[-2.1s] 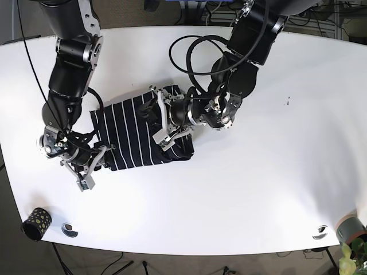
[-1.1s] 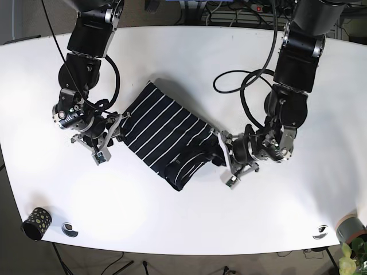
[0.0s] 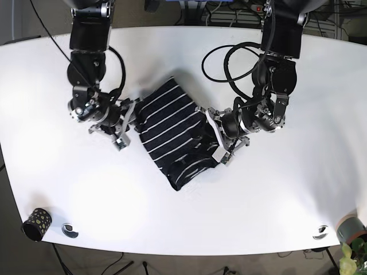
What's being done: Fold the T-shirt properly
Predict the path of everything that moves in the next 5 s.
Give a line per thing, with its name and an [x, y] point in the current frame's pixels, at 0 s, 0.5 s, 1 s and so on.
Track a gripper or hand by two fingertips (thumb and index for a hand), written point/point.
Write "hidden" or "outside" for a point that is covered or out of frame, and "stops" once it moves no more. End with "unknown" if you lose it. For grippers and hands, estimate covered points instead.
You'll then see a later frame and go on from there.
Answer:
navy white-striped T-shirt: [179, 134] [211, 135] [214, 134] [216, 134] [231, 135] [284, 134] [332, 123] [357, 113] stops
robot's left gripper: [203, 143]/[195, 138] [208, 145]/[197, 138] [218, 152]/[194, 146] [214, 146]/[187, 136] [240, 138]/[214, 132] [296, 131]/[271, 130] [345, 120]/[323, 118] outside/[359, 114] outside [366, 170]/[339, 166] [332, 160]/[303, 158]
robot's right gripper: [134, 122]/[125, 127] [181, 106]/[172, 114] [154, 117]/[144, 123] [152, 117]/[142, 123] [145, 123]/[135, 129] [146, 125]/[135, 131] [146, 126]/[135, 132] [145, 130]/[135, 136] [145, 140]/[134, 146] [138, 155]/[127, 163] [112, 147]/[100, 152]

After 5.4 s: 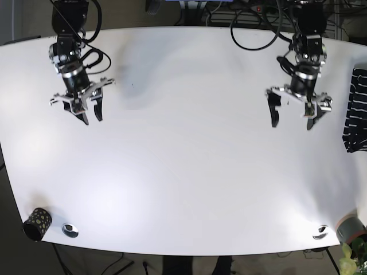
black T-shirt: hidden [119, 264] [73, 250] [16, 232] [11, 222] [8, 218] [27, 204] [134, 208] [176, 174] [180, 146] [179, 146]
hand on the left: outside outside outside outside outside outside outside outside [46, 151]/[54, 138] [73, 96]/[79, 90] [106, 71]/[107, 63]
hand on the right: outside outside outside outside outside outside outside outside outside [89, 213]/[102, 211] [116, 226]/[127, 224]
robot's left gripper: [310, 130]/[278, 127] [293, 72]/[260, 68] [276, 7]/[243, 3] outside outside outside [258, 9]/[234, 9] [257, 14]/[232, 13] [257, 16]/[231, 15] [257, 15]/[231, 15] [258, 7]/[232, 6]
robot's right gripper: [99, 120]/[87, 124] [100, 75]/[89, 78] [110, 15]/[99, 20] outside outside [138, 1]/[129, 3] [137, 14]/[128, 15] [141, 25]/[133, 26] [141, 28]/[133, 29] [141, 26]/[133, 27] [141, 16]/[132, 16]

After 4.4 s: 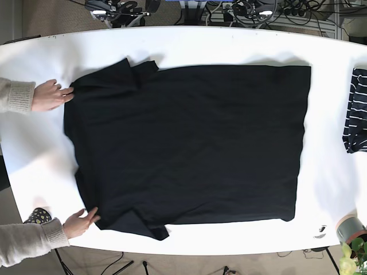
black T-shirt: [181, 146] [179, 146] [177, 145] [175, 144] stops
hand on the left: [67, 101]/[73, 96] [99, 76]/[101, 68] [112, 72]/[115, 60] [96, 100]/[107, 81] [73, 136]/[92, 115] outside outside outside outside outside outside
hand on the right: [84, 210]/[97, 209] [111, 223]/[122, 222] [123, 226]/[134, 227] [112, 214]/[129, 220] [87, 214]/[106, 219] outside outside outside outside outside [337, 188]/[353, 186]
robot's left gripper: [257, 16]/[231, 15] [257, 10]/[232, 9] outside outside outside outside [297, 29]/[262, 27] [308, 54]/[274, 55] [304, 70]/[271, 72] [299, 81]/[267, 83] [302, 81]/[271, 84]
robot's right gripper: [141, 27]/[133, 28] [141, 18]/[133, 19] [140, 1]/[132, 2] outside outside outside [109, 11]/[98, 13] [92, 42]/[82, 44] [84, 67]/[73, 69] [87, 74]/[73, 76] [68, 76]/[52, 74]

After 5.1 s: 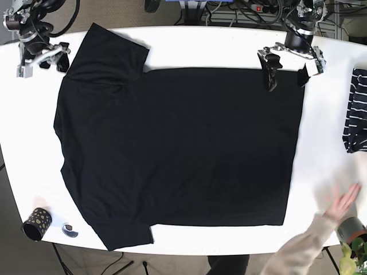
navy white-striped T-shirt: [359, 111] [356, 120] [360, 153] hidden hidden hidden hidden hidden hidden hidden hidden
black T-shirt: [173, 144] [173, 144] [173, 144] [173, 144] [173, 144] [173, 144] [173, 144] [173, 144] [173, 144] [174, 141] [177, 136]
hand on the right: [337, 188]/[353, 186] [343, 164]/[358, 157] outside outside outside outside outside outside outside outside outside
robot's left gripper: [302, 81]/[271, 84] [298, 84]/[268, 87] [298, 85]/[267, 88] [298, 85]/[267, 87] [316, 80]/[289, 87] [315, 70]/[294, 80] [307, 74]/[289, 83] [299, 83]/[294, 86] [296, 89]/[296, 89] [297, 82]/[297, 83] [299, 76]/[299, 76]
robot's right gripper: [64, 71]/[48, 67] [71, 55]/[58, 49] [78, 56]/[66, 51] [99, 49]/[85, 46] [94, 46]/[90, 46] [101, 48]/[100, 47] [98, 51]/[97, 51] [98, 52]/[96, 52] [97, 57]/[95, 57] [97, 53]/[96, 53] [93, 44]/[91, 45]

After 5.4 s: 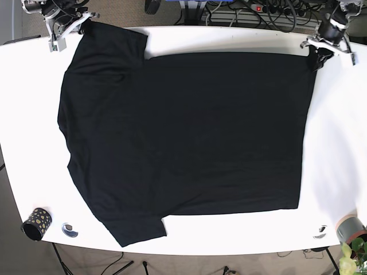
black T-shirt: [179, 132] [192, 118] [187, 121] [185, 122] [185, 123] [185, 124] [185, 124] [185, 124] [185, 124] stops
robot's left gripper: [316, 65]/[315, 65] [329, 63]/[329, 64] [298, 112]/[297, 112] [301, 125]/[300, 125] [299, 115]/[299, 115] [299, 115]/[299, 115] [299, 114]/[298, 114] [298, 112]/[298, 112] [300, 112]/[299, 112] [309, 103]/[308, 103] [321, 88]/[321, 87]
robot's right gripper: [88, 30]/[86, 30] [96, 27]/[94, 27] [95, 69]/[93, 69] [95, 87]/[91, 87] [91, 53]/[74, 53] [89, 47]/[73, 45] [88, 46]/[72, 43] [113, 43]/[97, 42] [106, 42]/[105, 42] [98, 39]/[98, 40] [92, 60]/[92, 60]

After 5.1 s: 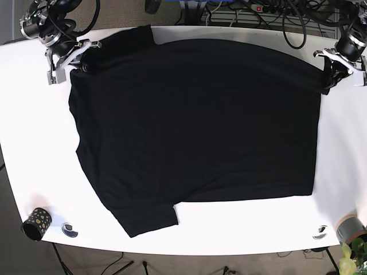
black T-shirt: [188, 124] [190, 135] [192, 145] [194, 154] [194, 154] [194, 154] [194, 154] [194, 154] [195, 153] [199, 135] [202, 121]
robot's left gripper: [327, 86]/[326, 86] [339, 121]/[339, 121] [333, 142]/[332, 142] [329, 150]/[328, 150] [334, 150]/[313, 154] [327, 138]/[305, 135] [327, 133]/[304, 128] [332, 128]/[310, 126] [320, 128]/[319, 128] [329, 119]/[328, 119] [341, 87]/[340, 87]
robot's right gripper: [91, 69]/[90, 69] [99, 105]/[98, 105] [96, 134]/[96, 134] [97, 141]/[96, 141] [85, 135]/[68, 132] [79, 111]/[59, 111] [86, 113]/[66, 113] [97, 111]/[77, 111] [90, 105]/[86, 105] [85, 99]/[81, 99] [85, 66]/[81, 67]

